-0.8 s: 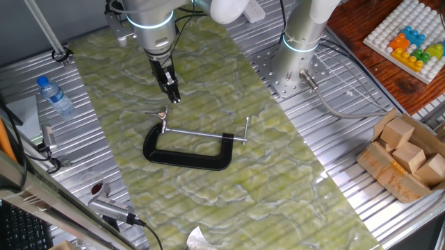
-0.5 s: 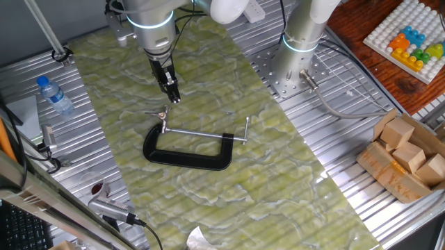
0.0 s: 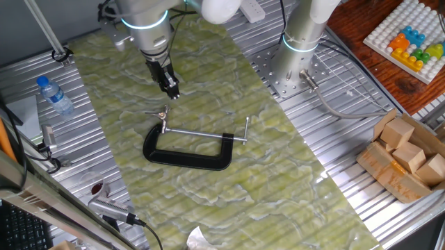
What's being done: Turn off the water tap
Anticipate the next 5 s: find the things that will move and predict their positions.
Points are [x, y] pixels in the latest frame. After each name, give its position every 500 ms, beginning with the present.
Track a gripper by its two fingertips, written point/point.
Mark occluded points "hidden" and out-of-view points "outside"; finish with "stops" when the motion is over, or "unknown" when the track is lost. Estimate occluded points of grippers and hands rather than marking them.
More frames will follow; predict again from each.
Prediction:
black robot gripper: [174, 99]/[178, 97] [169, 93]/[173, 91] [169, 93]/[173, 91] [168, 94]/[172, 92] [158, 102]/[162, 100] [147, 111]/[151, 109] [145, 115]/[149, 112] [143, 119]/[147, 116] [145, 118]/[149, 116] [149, 115]/[153, 113] [152, 112]/[156, 110]

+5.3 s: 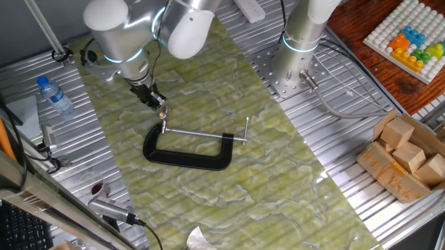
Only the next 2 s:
black robot gripper: [154, 110]/[159, 108] [160, 105]/[164, 103] [159, 104]/[163, 102] [161, 104]/[165, 102] [167, 106]/[171, 103]

